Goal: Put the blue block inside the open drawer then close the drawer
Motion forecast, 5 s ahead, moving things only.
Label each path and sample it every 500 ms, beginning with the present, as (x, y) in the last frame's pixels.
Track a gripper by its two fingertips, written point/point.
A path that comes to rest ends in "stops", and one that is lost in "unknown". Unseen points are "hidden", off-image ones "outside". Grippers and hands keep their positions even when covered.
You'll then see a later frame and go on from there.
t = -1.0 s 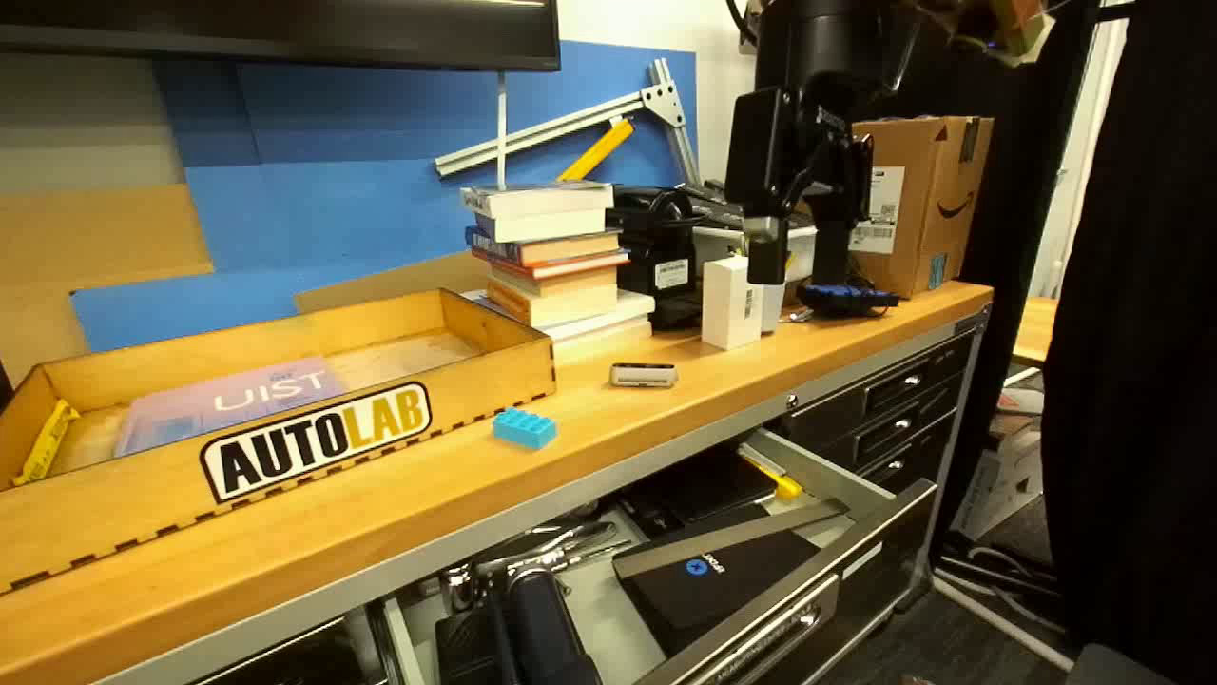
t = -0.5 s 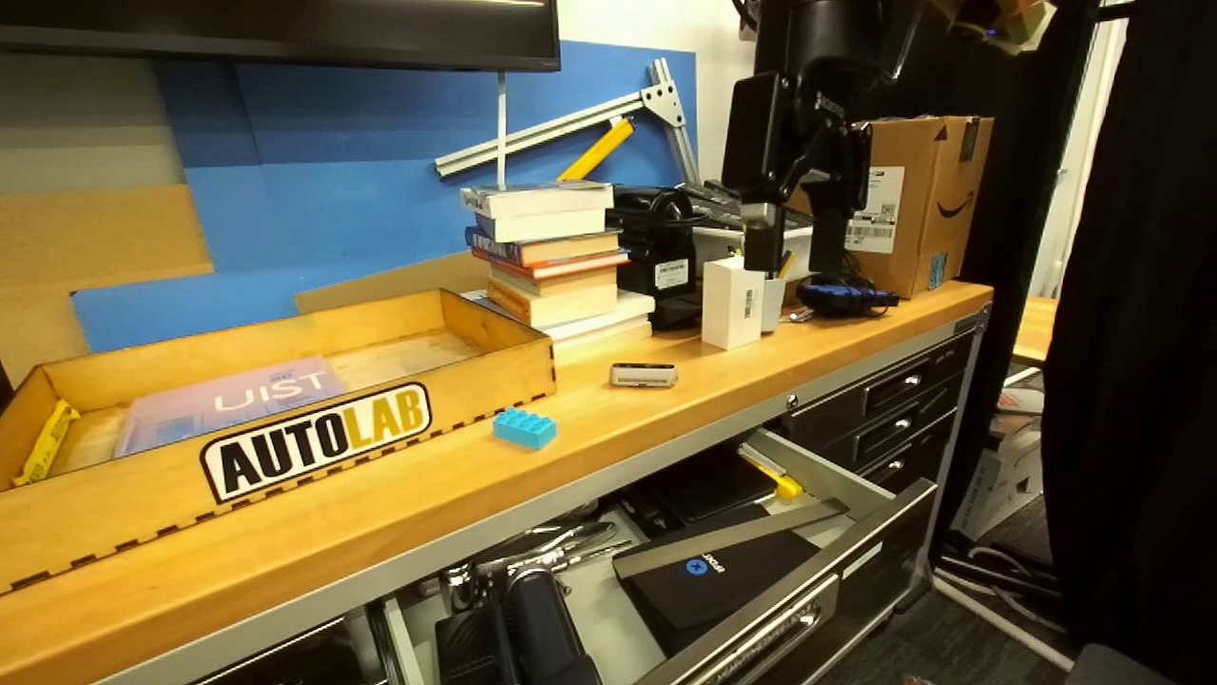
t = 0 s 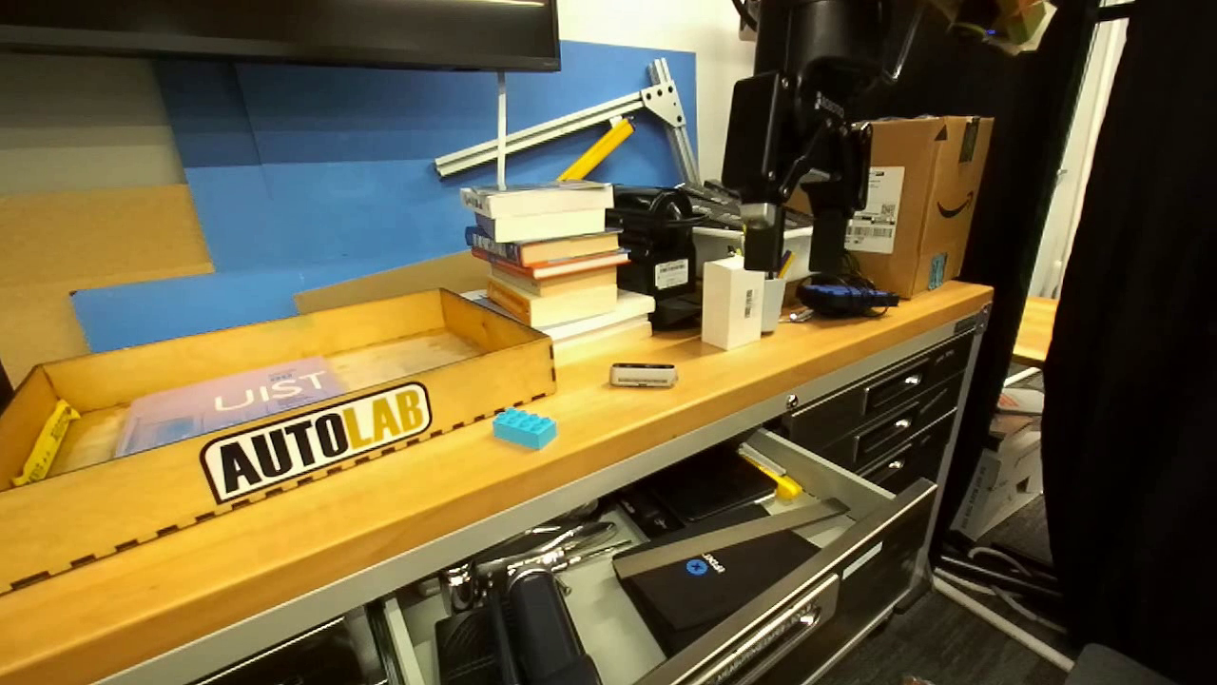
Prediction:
blue block: (525, 428) (525, 428) (525, 428) (525, 428) (525, 428) (528, 428) (573, 429) (621, 445) (675, 517) (675, 561) (675, 561)
gripper: (824, 271)/(767, 271) (795, 263)/(738, 268) (666, 305)/(608, 323) (591, 367)/(534, 396) (564, 391)/(504, 422) (550, 418)/(504, 441) (564, 420)/(540, 432) (639, 436)/(614, 451) (691, 515)/(663, 527) (727, 517)/(661, 542) (810, 570)/(730, 611)

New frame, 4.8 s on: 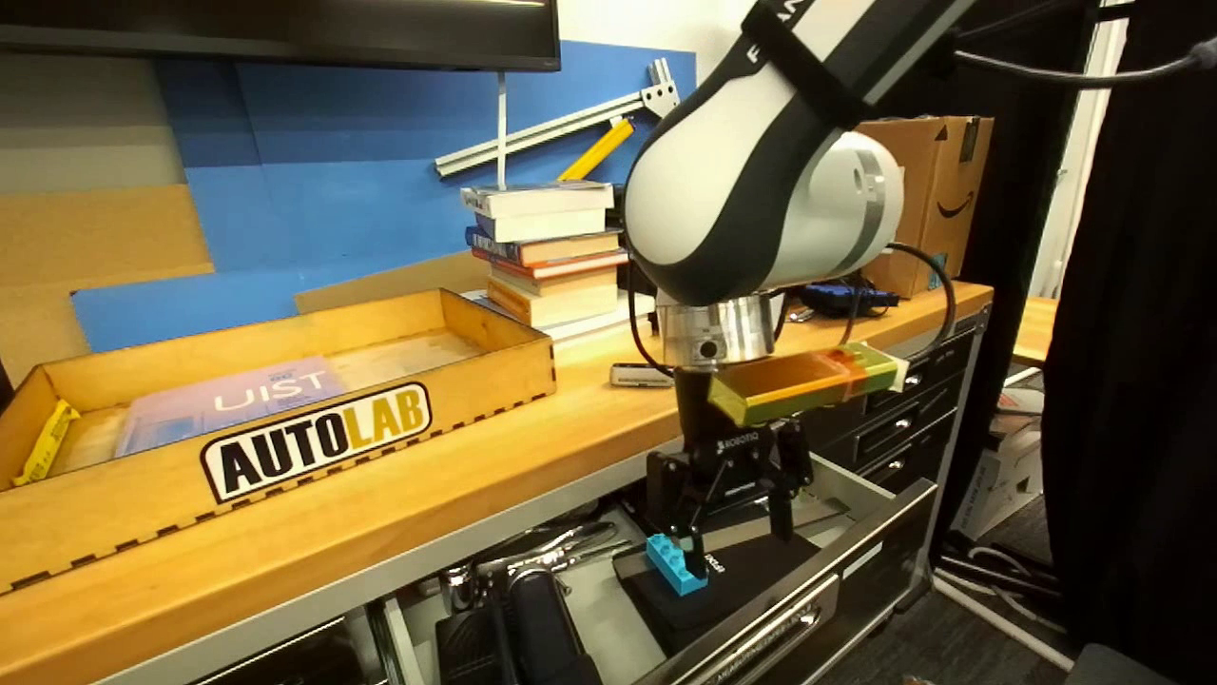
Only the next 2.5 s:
blue block: (675, 561) (675, 561) (656, 544) (628, 519) hidden hidden
black-fronted tool drawer: (650, 582) (650, 582) (628, 570) (598, 554) (565, 537) (553, 530)
gripper: (779, 538)/(700, 573) (839, 613)/(756, 657) (836, 676)/outside (780, 612)/(691, 622) (756, 556)/(675, 554) (753, 534)/(677, 525)

